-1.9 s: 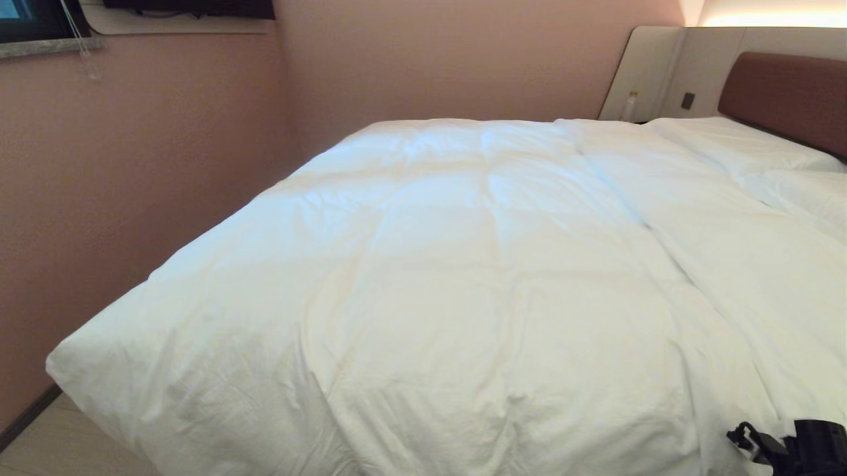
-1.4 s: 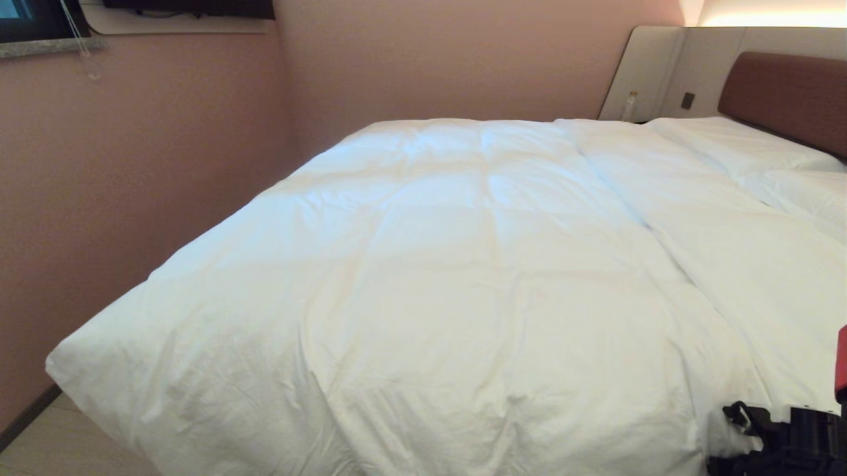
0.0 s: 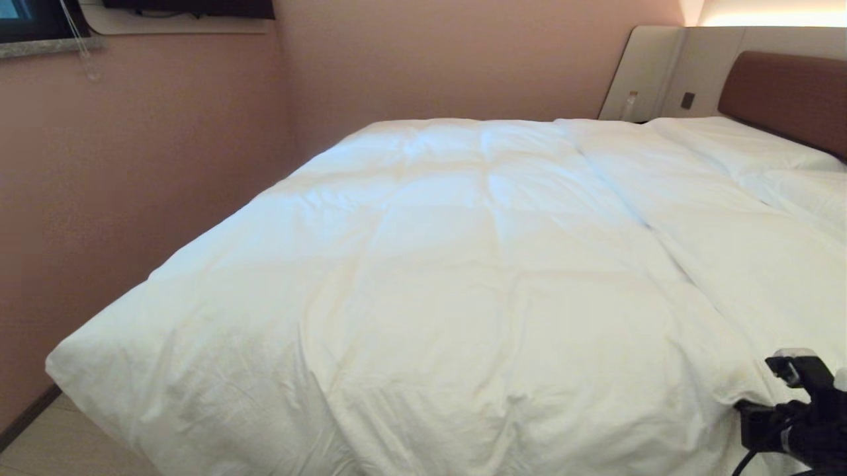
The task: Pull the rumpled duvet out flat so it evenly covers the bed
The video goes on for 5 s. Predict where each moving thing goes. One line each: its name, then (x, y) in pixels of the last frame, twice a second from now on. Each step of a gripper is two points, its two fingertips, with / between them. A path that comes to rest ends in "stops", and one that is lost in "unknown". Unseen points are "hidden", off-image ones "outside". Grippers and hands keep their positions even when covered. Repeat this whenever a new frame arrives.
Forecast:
white duvet: (492, 304) (495, 303) (498, 302) (507, 295) (515, 288) stops
robot's right gripper: (731, 406)/(732, 406) (758, 328)/(758, 328) (803, 254)/(803, 254) (787, 306)/(788, 306) (743, 385)/(744, 385) (711, 444)/(712, 444) (691, 444)/(691, 444) (688, 400)/(688, 400) (681, 424)/(681, 424) (678, 446)/(678, 447) (684, 460)/(684, 460)

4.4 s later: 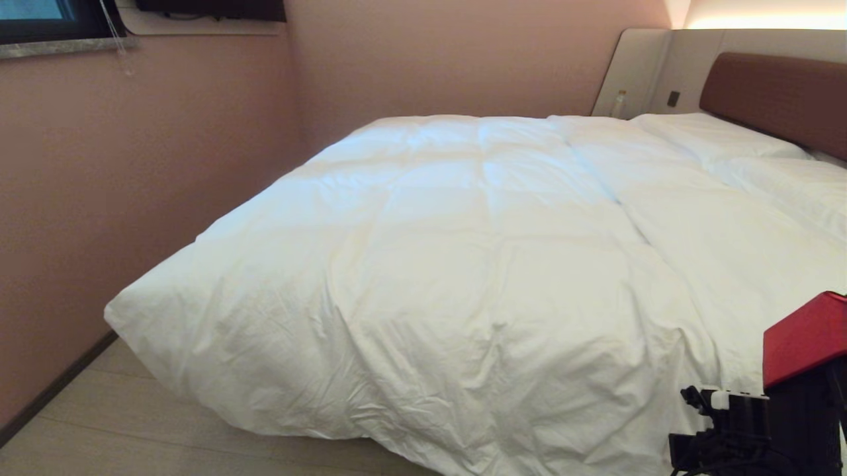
robot's right gripper: (678, 445)/(678, 445) (681, 455)/(682, 455) outside outside outside (695, 453)/(696, 453) (742, 326)/(742, 326) (773, 143)/(773, 143) (741, 153)/(741, 153) (690, 133)/(690, 134) (728, 60)/(728, 61)

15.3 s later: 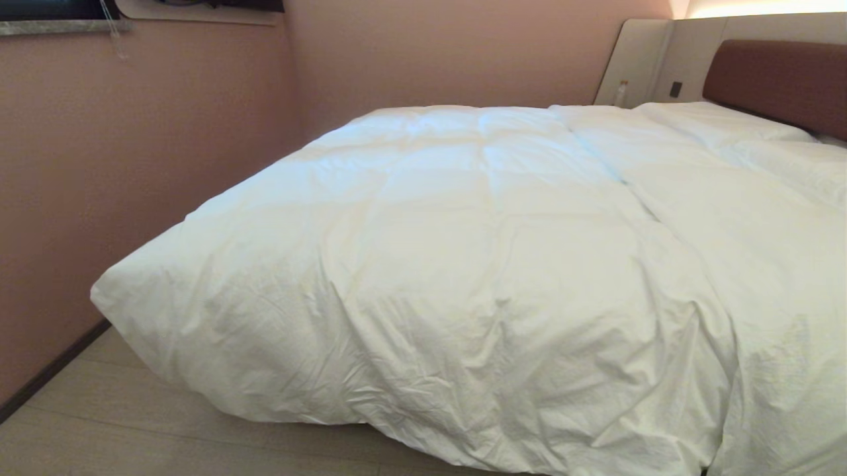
robot's right gripper: outside outside outside (735, 381)/(735, 381) (674, 394)/(674, 394) (663, 415)/(663, 415) (654, 440)/(654, 440) (653, 437)/(653, 437) outside outside (690, 420)/(691, 420)

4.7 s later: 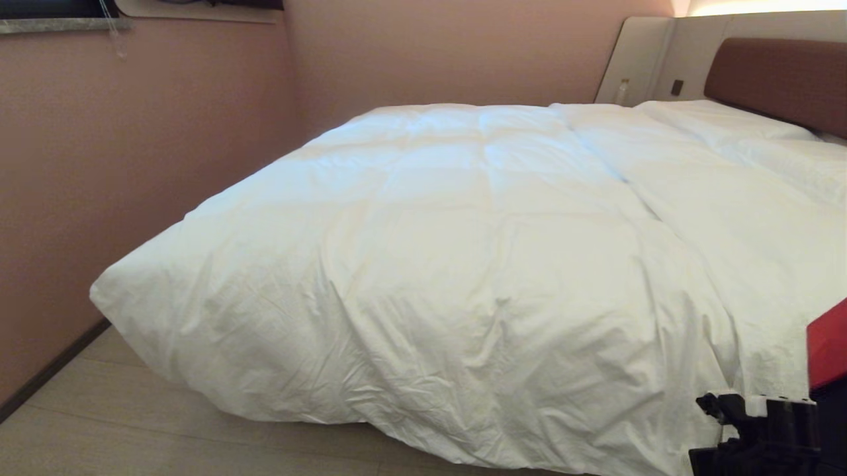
robot's right gripper: (694, 460)/(694, 460) (686, 407)/(687, 407) (677, 441)/(678, 441) (683, 470)/(684, 470) outside (713, 425)/(713, 425) (806, 267)/(807, 268) outside outside outside outside

